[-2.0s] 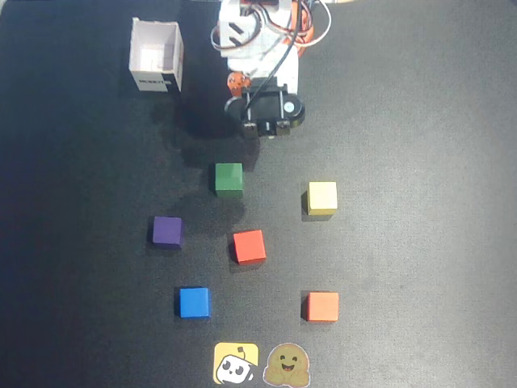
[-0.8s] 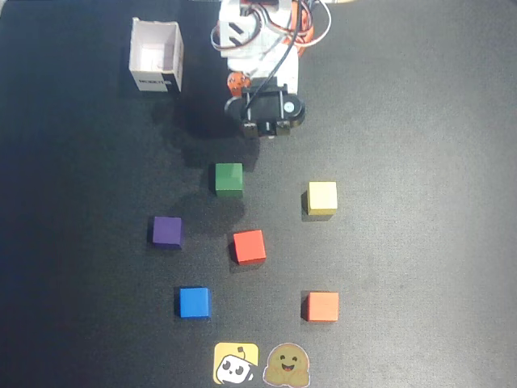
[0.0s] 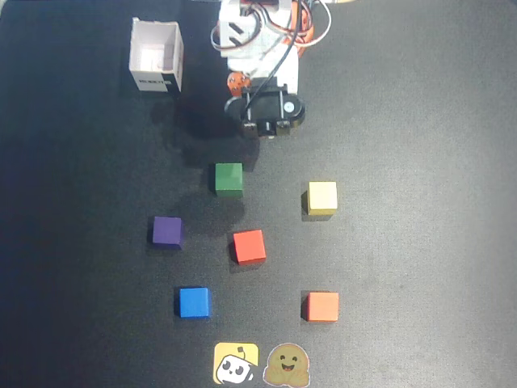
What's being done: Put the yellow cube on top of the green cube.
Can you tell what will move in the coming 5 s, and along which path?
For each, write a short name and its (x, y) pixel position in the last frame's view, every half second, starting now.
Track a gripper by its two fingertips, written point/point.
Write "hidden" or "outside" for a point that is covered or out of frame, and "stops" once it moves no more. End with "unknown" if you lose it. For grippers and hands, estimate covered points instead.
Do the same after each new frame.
gripper: (265, 137)/(265, 137) (265, 137)/(265, 137) (265, 137)/(265, 137) (265, 137)/(265, 137) (265, 137)/(265, 137) (265, 137)/(265, 137) (267, 139)/(255, 139) (296, 141)/(272, 144) (323, 168)/(296, 172) (335, 192)/(308, 196) (343, 199)/(317, 203)

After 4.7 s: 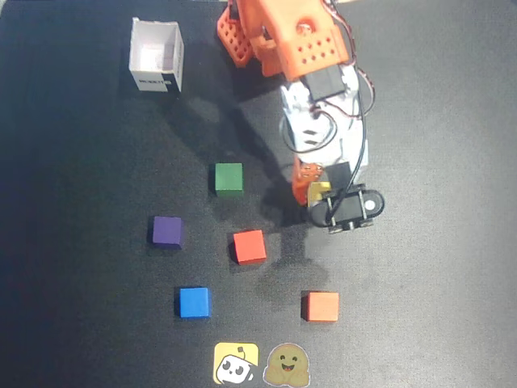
yellow cube: (322, 199) (324, 198) (324, 197) (310, 188) (273, 165) (229, 151) (222, 157) (221, 167) (226, 171) stops
gripper: (341, 197)/(315, 201) (340, 198)/(314, 201) (338, 197)/(321, 199) (324, 191)/(307, 191) (282, 164)/(265, 161) (244, 151)/(228, 145) (233, 166)/(217, 160) (235, 175)/(219, 168) (237, 179)/(221, 173) stops

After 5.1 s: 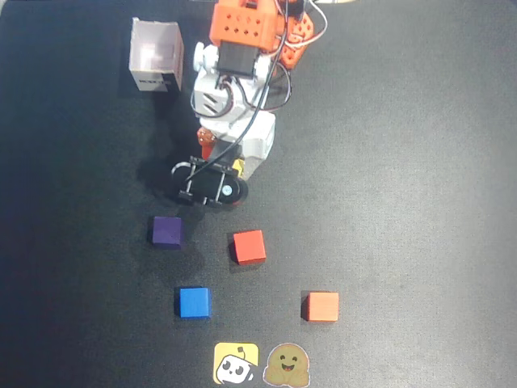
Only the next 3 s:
gripper: (240, 178)/(222, 172) (241, 180)/(213, 169) (244, 185)/(216, 175) (244, 174)/(226, 169) (255, 143)/(255, 143) (261, 139)/(260, 139) (261, 137)/(260, 137)

